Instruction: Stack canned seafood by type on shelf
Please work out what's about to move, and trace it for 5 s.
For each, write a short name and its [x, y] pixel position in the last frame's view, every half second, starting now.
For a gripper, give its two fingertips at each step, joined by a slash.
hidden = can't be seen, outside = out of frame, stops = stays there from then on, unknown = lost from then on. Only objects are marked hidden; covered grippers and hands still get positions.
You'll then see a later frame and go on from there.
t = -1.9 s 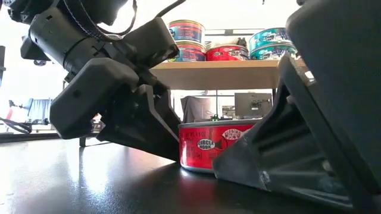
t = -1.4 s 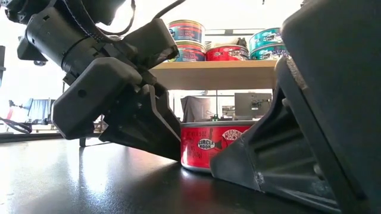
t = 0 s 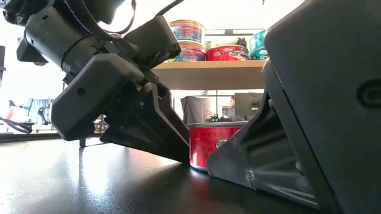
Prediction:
red tuna can: [226, 147] [226, 147] [225, 74] hidden [229, 2] [228, 12] [227, 25] [227, 35] [225, 34] [224, 33] [222, 32]
left gripper: [192, 161]/[198, 157] [193, 163]/[199, 159] [147, 44]/[151, 41] outside outside outside outside [210, 20]/[212, 18] [210, 13]/[212, 12] [210, 7]/[212, 5] [211, 11]/[214, 9]
right gripper: [208, 166]/[237, 156] [208, 166]/[237, 156] [182, 100]/[258, 95] outside [229, 0]/[245, 9] [225, 14]/[245, 18] [219, 30]/[246, 30] [215, 44]/[246, 40] [213, 42]/[245, 42] [211, 41]/[243, 43] [209, 39]/[241, 44]

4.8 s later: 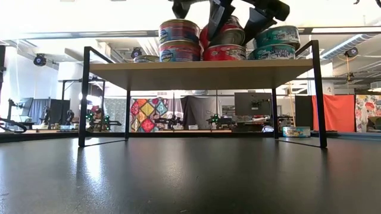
red tuna can: [223, 33] [220, 31] [221, 32] [221, 33] [221, 34] [220, 34] [220, 39] [217, 40] stops
red tuna can: [224, 54] [224, 54] [223, 54] [222, 54] [221, 54] [221, 54] [221, 54] [219, 54] [217, 54] stops
pink and blue Wild Planet can: [179, 32] [177, 32] [176, 32] [173, 33] [166, 35] stops
pink and blue Wild Planet can: [180, 52] [177, 52] [176, 52] [174, 53] [166, 54] stops
left gripper: [210, 4]/[213, 2] [213, 21]/[215, 19] [213, 29]/[215, 26] [212, 31]/[214, 29] [211, 33]/[214, 30] [217, 28]/[220, 25] [215, 30]/[218, 28] [209, 32]/[213, 30] outside outside outside
right gripper: [210, 40]/[242, 45] [207, 37]/[239, 44] [208, 38]/[240, 44] [209, 40]/[242, 46] [208, 41]/[241, 46] [208, 42]/[241, 47] [210, 44]/[243, 49] [211, 36]/[240, 46] outside outside [279, 13]/[291, 21]

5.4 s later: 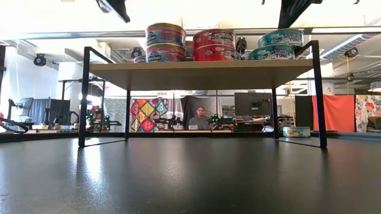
red tuna can: [215, 40] [215, 40] [217, 40] [218, 40] [218, 40] [218, 40] [227, 39] stops
red tuna can: [215, 54] [216, 54] [217, 54] [218, 54] [219, 54] [219, 54] [227, 53] stops
pink and blue Wild Planet can: [166, 35] [167, 35] [174, 34] [175, 34] [177, 34] [177, 34] [185, 33] stops
pink and blue Wild Planet can: [166, 54] [168, 54] [175, 53] [176, 53] [177, 53] [177, 53] [184, 53] stops
teal skipjack tuna can: [281, 40] [281, 40] [280, 40] [273, 39] [267, 39] [267, 39] [271, 39] stops
left gripper: [126, 23]/[129, 21] [138, 58]/[141, 55] [147, 58]/[150, 55] [129, 42]/[132, 40] [111, 27]/[114, 25] [149, 61]/[152, 59] [132, 55]/[135, 53] outside outside outside outside
right gripper: [279, 31]/[283, 31] [267, 32]/[270, 33] [275, 33]/[278, 33] [262, 29]/[266, 30] [250, 25]/[254, 26] outside outside outside outside outside outside

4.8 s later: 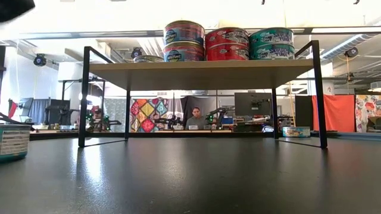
turquoise and yellow yellowfin tuna can: [7, 143] [7, 143] [7, 143] [8, 143] [11, 144] [14, 144] [17, 144] [15, 144] [17, 145] [18, 94] [31, 17]
right gripper: outside outside outside [101, 18]/[136, 37] [92, 61]/[142, 82] [50, 68]/[114, 90] [61, 137]/[121, 134] [53, 153]/[90, 149] [50, 153]/[66, 153] [61, 155]/[67, 153] outside

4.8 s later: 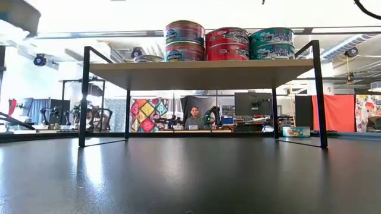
turquoise and yellow yellowfin tuna can: [12, 17] [60, 18] [108, 19] [136, 37] [135, 51] [130, 52] [127, 53] [123, 53] [132, 54] stops
left gripper: outside outside [128, 16]/[114, 33] [138, 36]/[123, 50] [138, 53]/[120, 63] [132, 55]/[115, 64] [127, 56]/[113, 63] [122, 57]/[110, 63] [133, 59]/[116, 64] [132, 58]/[115, 64] [129, 58]/[114, 64]
right gripper: outside outside outside [136, 12]/[138, 15] [133, 31]/[136, 34] [129, 37]/[132, 40] [128, 41]/[132, 44] [127, 44]/[132, 47] [120, 38]/[124, 41] [124, 43]/[129, 46] [128, 45]/[133, 48]

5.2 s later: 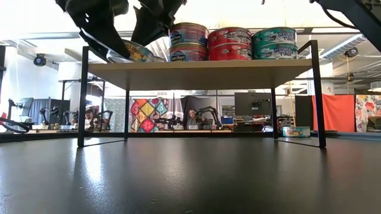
left gripper: [129, 57]/[114, 64] [132, 51]/[115, 58] [129, 56]/[113, 62] [129, 60]/[112, 64] [130, 59]/[113, 64] [131, 58]/[114, 64] [133, 57]/[115, 64] [127, 59]/[118, 58] [121, 62]/[120, 52] [114, 64]/[122, 46] [117, 61]/[127, 43]
right gripper: [130, 45]/[135, 48] outside outside outside outside outside [135, 38]/[150, 39] [135, 40]/[147, 41] [135, 42]/[144, 43] [134, 43]/[141, 45] [129, 40]/[135, 40]

